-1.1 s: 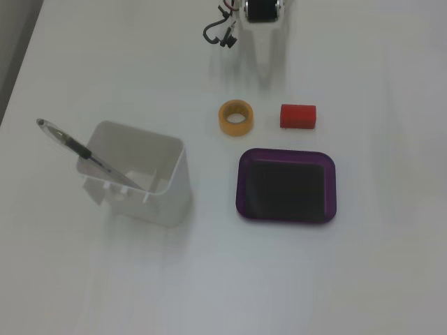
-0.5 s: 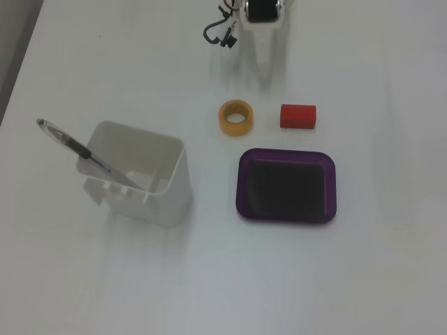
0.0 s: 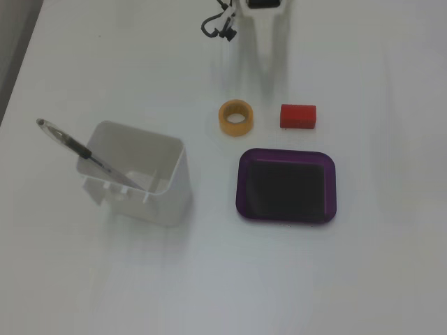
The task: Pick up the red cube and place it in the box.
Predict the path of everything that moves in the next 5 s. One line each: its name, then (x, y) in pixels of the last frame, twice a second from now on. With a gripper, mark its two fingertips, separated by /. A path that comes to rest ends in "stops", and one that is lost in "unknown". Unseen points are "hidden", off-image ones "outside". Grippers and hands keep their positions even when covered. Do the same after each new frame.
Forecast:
red cube: (298, 117) (298, 117) (298, 117) (299, 112) (301, 100) (299, 129) (297, 158) (304, 174) (317, 173) (316, 178) (310, 189)
gripper: (265, 62)/(264, 62) (300, 64)/(304, 73) (304, 97)/(307, 124) (291, 103)/(293, 123) (294, 99)/(295, 104) (313, 67)/(314, 67) (291, 158)/(292, 160) (303, 174)/(305, 177) (314, 173)/(316, 176) (311, 174)/(313, 177) (293, 177)/(295, 183)

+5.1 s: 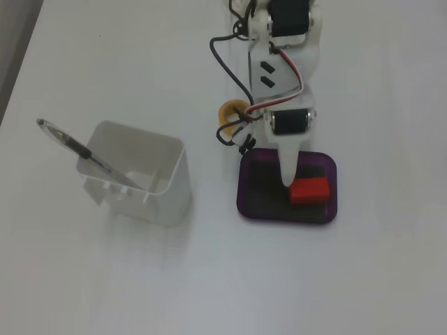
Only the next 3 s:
gripper: (287, 171)/(289, 179) (288, 33)/(291, 32) (274, 26)/(275, 24) (272, 64)/(270, 68) (270, 66)/(270, 66) stops

